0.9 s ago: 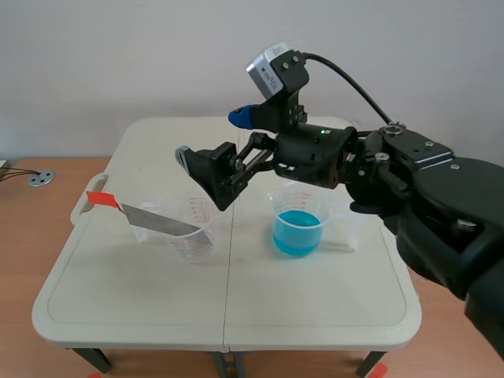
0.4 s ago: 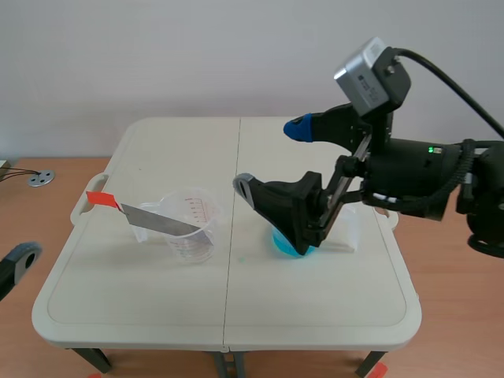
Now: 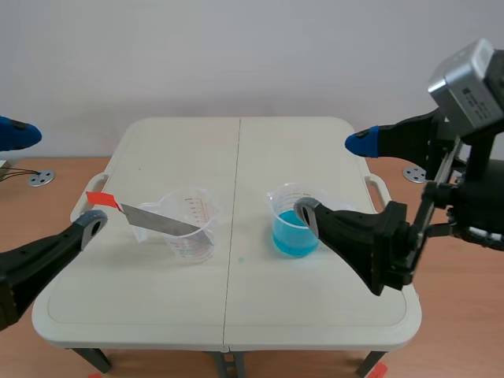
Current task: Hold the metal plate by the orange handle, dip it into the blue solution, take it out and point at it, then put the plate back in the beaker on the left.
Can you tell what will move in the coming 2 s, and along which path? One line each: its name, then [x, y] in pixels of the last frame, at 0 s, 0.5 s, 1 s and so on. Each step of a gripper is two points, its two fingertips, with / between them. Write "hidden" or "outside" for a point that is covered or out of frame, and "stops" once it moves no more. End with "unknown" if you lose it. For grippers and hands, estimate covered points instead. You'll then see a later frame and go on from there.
robot's left gripper: [34, 142]/[95, 211] [98, 153]/[157, 220] [95, 151]/[157, 212] [95, 162]/[155, 222] [95, 162]/[155, 222]
robot's right gripper: [309, 200]/[356, 146] [349, 222]/[396, 169] [350, 227]/[396, 173] [350, 231]/[396, 177] [350, 232]/[396, 177]

